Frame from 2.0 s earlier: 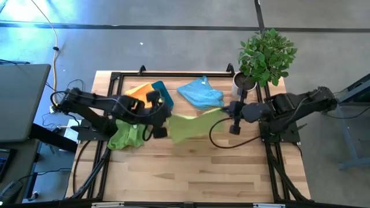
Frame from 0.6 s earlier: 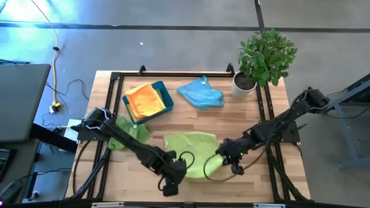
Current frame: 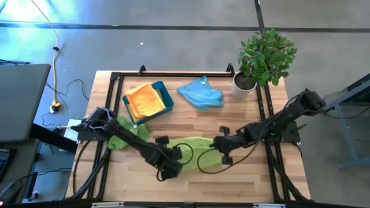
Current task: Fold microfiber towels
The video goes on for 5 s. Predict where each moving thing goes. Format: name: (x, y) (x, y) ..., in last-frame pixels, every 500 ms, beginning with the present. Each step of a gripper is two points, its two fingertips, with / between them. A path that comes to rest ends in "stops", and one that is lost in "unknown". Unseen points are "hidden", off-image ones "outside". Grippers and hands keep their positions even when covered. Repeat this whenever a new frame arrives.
robot's left gripper: (170, 156)/(170, 156) (167, 145)/(167, 145) (166, 141)/(166, 141) (165, 136)/(166, 140) (168, 152)/(169, 157) (167, 160)/(168, 164) (175, 175)/(177, 179) (171, 168)/(173, 172) (173, 164)/(175, 168) stops
robot's right gripper: (215, 150)/(215, 150) (209, 140)/(209, 140) (208, 135)/(208, 135) (208, 135)/(209, 131) (217, 145)/(219, 141) (215, 152)/(217, 148) (212, 146)/(215, 143) (205, 148)/(210, 143) (203, 151)/(205, 149) (207, 148)/(207, 148) (209, 149)/(209, 149)

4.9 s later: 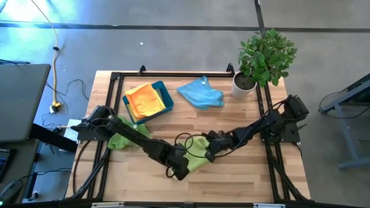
yellow-green microfiber towel: (190, 157) (193, 156) (198, 155) (199, 154) (197, 154) (194, 156) stops
robot's left gripper: (177, 163)/(180, 167) (170, 157)/(172, 161) (173, 151)/(174, 155) (176, 151)/(177, 156) (175, 151)/(175, 157) (171, 139)/(172, 145) (169, 135)/(170, 141) (168, 138)/(168, 143) (168, 138)/(169, 143) (166, 147)/(166, 153) (188, 158)/(188, 163)
robot's right gripper: (208, 149)/(208, 149) (209, 148)/(209, 148) (211, 147)/(211, 147) (218, 137)/(218, 137) (203, 149)/(203, 149) (198, 157)/(198, 157) (191, 158)/(194, 156) (194, 157)/(198, 155) (198, 169)/(202, 165) (206, 171)/(209, 166) (203, 169)/(205, 164)

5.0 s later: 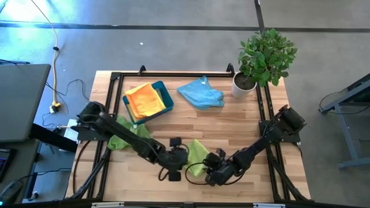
yellow-green microfiber towel: (194, 158) (194, 158) (195, 158) (196, 158) (197, 158) (197, 159) (197, 160) (197, 160) (197, 160) (193, 157) (174, 135)
robot's left gripper: (188, 158)/(188, 163) (194, 160)/(194, 165) (182, 156)/(183, 161) (187, 158)/(188, 163) (184, 148)/(187, 152) (187, 146)/(190, 149) (185, 149)/(190, 153) (189, 151)/(193, 156) (190, 150)/(193, 153) (190, 150)/(190, 150) (169, 126)/(169, 126)
robot's right gripper: (203, 169)/(205, 164) (204, 170)/(206, 165) (205, 169)/(207, 164) (212, 161)/(214, 157) (213, 160)/(216, 157) (212, 158)/(214, 155) (211, 159)/(213, 155) (210, 157)/(212, 154) (207, 154)/(209, 151) (208, 157)/(210, 154) (211, 154)/(212, 151)

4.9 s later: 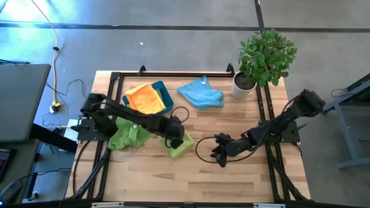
yellow-green microfiber towel: (179, 142) (158, 109) (148, 98) (148, 101) (154, 110) (154, 111) (151, 104) (150, 100) stops
blue microfiber towel: (201, 94) (201, 94) (201, 94) (201, 94) (201, 94) (201, 94) (201, 94) (201, 94) (201, 94) (200, 96) (196, 102)
robot's left gripper: (173, 132)/(173, 133) (156, 98)/(156, 98) (147, 87)/(147, 87) (150, 92)/(150, 92) (159, 114)/(159, 114) (156, 107)/(156, 107) (149, 94)/(149, 94) (148, 94)/(148, 96) (143, 91)/(145, 96) (155, 95)/(158, 100) (164, 103)/(166, 108)
robot's right gripper: (210, 156)/(212, 152) (208, 139)/(210, 136) (206, 125)/(209, 122) (206, 118)/(209, 116) (207, 121)/(209, 118) (207, 121)/(210, 119) (207, 122)/(210, 119) (208, 122)/(210, 119) (208, 116)/(211, 114) (209, 107)/(213, 105) (203, 110)/(206, 108)

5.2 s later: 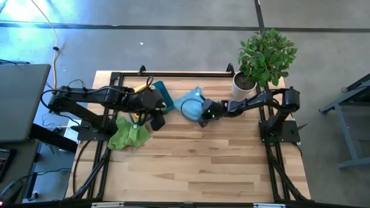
blue microfiber towel: (194, 105) (195, 132) (199, 137) (200, 137) (200, 137) (199, 137) (198, 139) stops
robot's left gripper: (165, 107)/(168, 112) (172, 124)/(174, 129) (179, 140)/(179, 146) (187, 144)/(186, 150) (190, 134)/(189, 140) (197, 127)/(196, 132) (196, 124)/(195, 128) (193, 131)/(192, 134) (194, 132)/(194, 132) (195, 133)/(195, 133) (190, 133)/(190, 133)
robot's right gripper: (202, 119)/(205, 117) (209, 149)/(211, 145) (218, 155)/(219, 150) (226, 151)/(227, 146) (224, 149)/(223, 144) (219, 148)/(219, 147) (219, 150)/(219, 150) (219, 148)/(219, 148) (218, 148)/(218, 148) (219, 151)/(219, 151) (223, 138)/(223, 138)

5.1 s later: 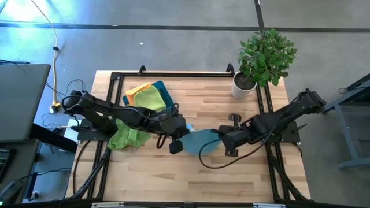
blue microfiber towel: (199, 141) (202, 142) (204, 145) (207, 148) (206, 148) (203, 146) (203, 146) (204, 146) (204, 145) (202, 149) (193, 148)
robot's left gripper: (190, 132)/(190, 132) (190, 135)/(190, 135) (191, 137)/(191, 138) (195, 141)/(195, 146) (204, 134)/(204, 140) (204, 137)/(204, 143) (206, 132)/(206, 139) (204, 142)/(203, 148) (196, 150)/(195, 155) (191, 158)/(191, 158) (179, 147)/(179, 147)
robot's right gripper: (223, 136)/(223, 136) (223, 139)/(223, 139) (224, 139)/(224, 139) (223, 138)/(223, 138) (213, 132)/(213, 132) (210, 130)/(210, 130) (210, 131)/(210, 131) (209, 129)/(209, 129) (209, 129)/(209, 129) (211, 135)/(211, 135) (213, 139)/(213, 139)

